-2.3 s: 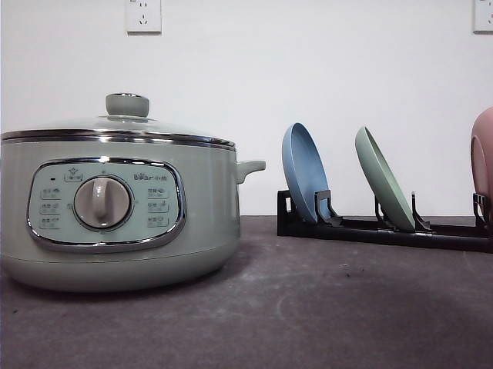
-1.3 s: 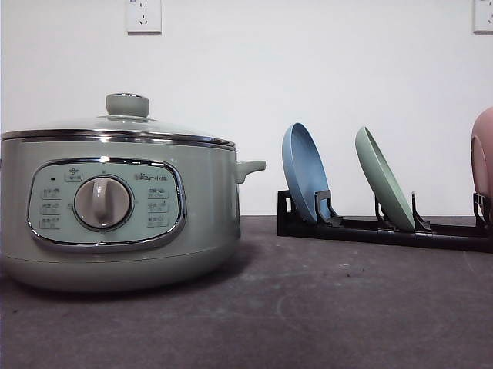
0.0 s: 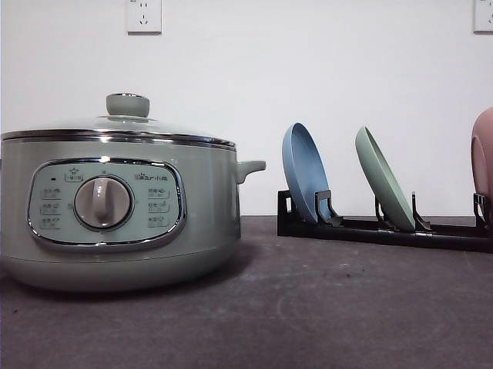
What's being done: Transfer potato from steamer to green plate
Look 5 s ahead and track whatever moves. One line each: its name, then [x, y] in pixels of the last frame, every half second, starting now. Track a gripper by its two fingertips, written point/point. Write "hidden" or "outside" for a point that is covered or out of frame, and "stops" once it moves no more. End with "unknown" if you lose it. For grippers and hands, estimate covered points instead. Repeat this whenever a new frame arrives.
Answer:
green plate: [385, 179] [385, 179] [385, 179] [385, 179] [385, 179] [384, 180] [381, 149] [387, 84] [417, 47] [408, 112] [399, 205]
robot's right gripper: outside outside/[439, 2] [362, 49]/[392, 68] [339, 120]/[367, 134] [346, 140]/[357, 145] [350, 143]/[351, 143] [350, 125]/[350, 125] [349, 38]/[349, 38] outside [352, 82]/[352, 82] [347, 205]/[347, 205]

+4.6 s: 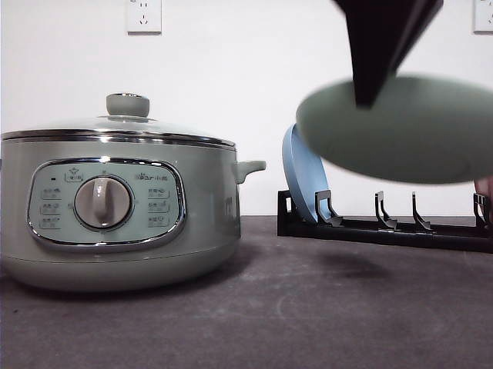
green plate: [405, 128] [398, 224] [384, 287] [379, 298] stops
robot's left gripper: outside outside outside outside outside outside outside outside [76, 24]/outside [117, 104]/[156, 93] [119, 126]/[153, 118]
robot's right gripper: [354, 114]/[354, 113] [345, 226]/[345, 225] [326, 319]/[326, 318] [304, 362]/[325, 330] [254, 199]/[281, 190] outside outside outside outside stops

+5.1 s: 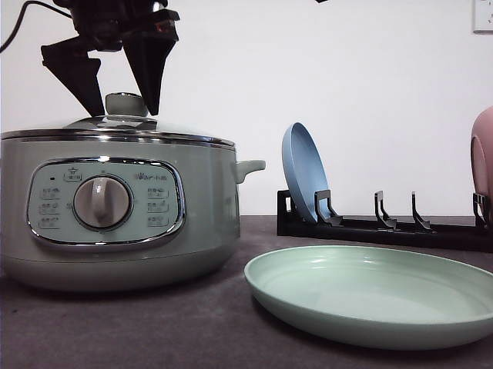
glass steamer lid: [120, 126] [120, 126] [120, 126] [115, 101] [107, 66] [65, 56] [20, 45] [6, 45] stops
robot's left gripper: [118, 130]/[152, 123] [120, 130]/[148, 125] [126, 126]/[146, 122] [135, 123]/[135, 123] [120, 60]/[120, 60] [28, 23]/[28, 23] outside outside stops
robot's right gripper: outside outside outside outside/[306, 2] outside/[306, 2] outside/[304, 0] outside/[286, 20] [145, 14]/[185, 51] [98, 120]/[146, 139] [95, 183]/[146, 191] [89, 210]/[139, 216]

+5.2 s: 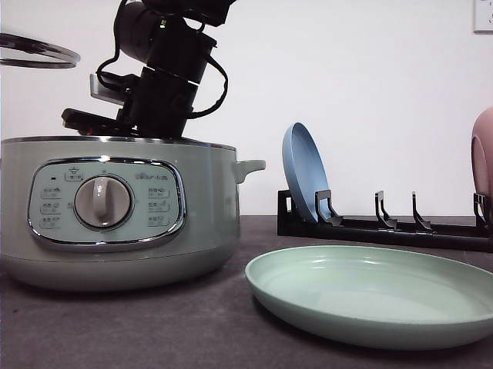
glass steamer lid: [4, 45] [4, 45] [14, 39] [36, 30] [72, 24] [92, 20] [102, 18] [110, 29] [115, 74] [116, 101] [118, 115]
brown potato: hidden [142, 140] [203, 2] [321, 2] [365, 107] [369, 228] [369, 270] [364, 269] stops
robot's left gripper: outside outside outside [35, 14]/[35, 14] [83, 5]/[83, 5] [99, 1]/[99, 1] outside [115, 0]/[115, 0] [131, 61]/[131, 61] [135, 86]/[135, 86] [138, 103]/[138, 103]
robot's right gripper: [101, 212]/[125, 215] [108, 155]/[124, 159] outside/[189, 8] [283, 9]/[296, 17] [321, 124]/[334, 128] [327, 241]/[340, 242] [319, 272]/[354, 273] [311, 183]/[354, 191] [333, 26]/[374, 49] outside/[399, 19] outside/[400, 19]

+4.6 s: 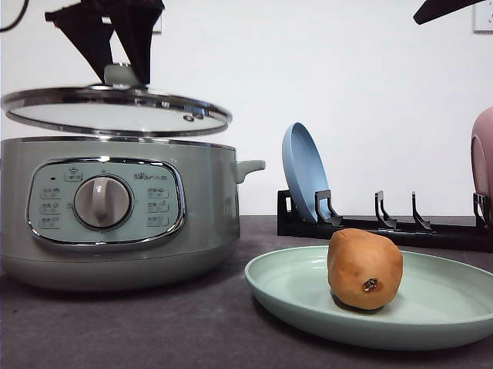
glass steamer lid: [117, 106] [119, 117] [119, 121] [120, 124] stops
robot's left gripper: [136, 94]/[136, 94] [139, 107]/[139, 107] [139, 117]/[139, 117] [141, 119]/[141, 119] [129, 122]/[165, 114] [116, 51]/[151, 38] outside outside outside outside outside
robot's right gripper: outside/[399, 19] outside/[402, 20] outside/[404, 20] outside/[404, 20] outside/[404, 20] outside/[399, 20] [374, 10]/[413, 55] [387, 12]/[420, 58] [405, 36]/[405, 36] stops

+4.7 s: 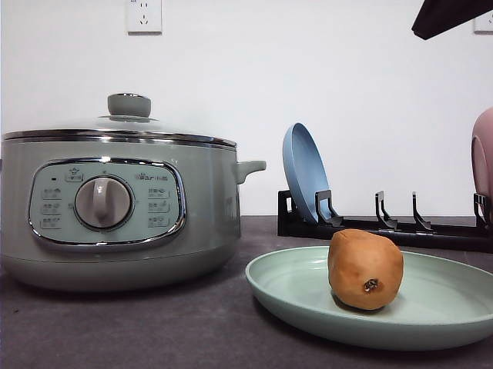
robot's right gripper: [405, 36]/[405, 36] [405, 36]/[405, 36] [405, 36]/[405, 36] [405, 36]/[405, 36] [404, 36]/[404, 36] [403, 35]/[403, 35] [403, 35]/[403, 35] [408, 29]/[408, 29] outside outside outside

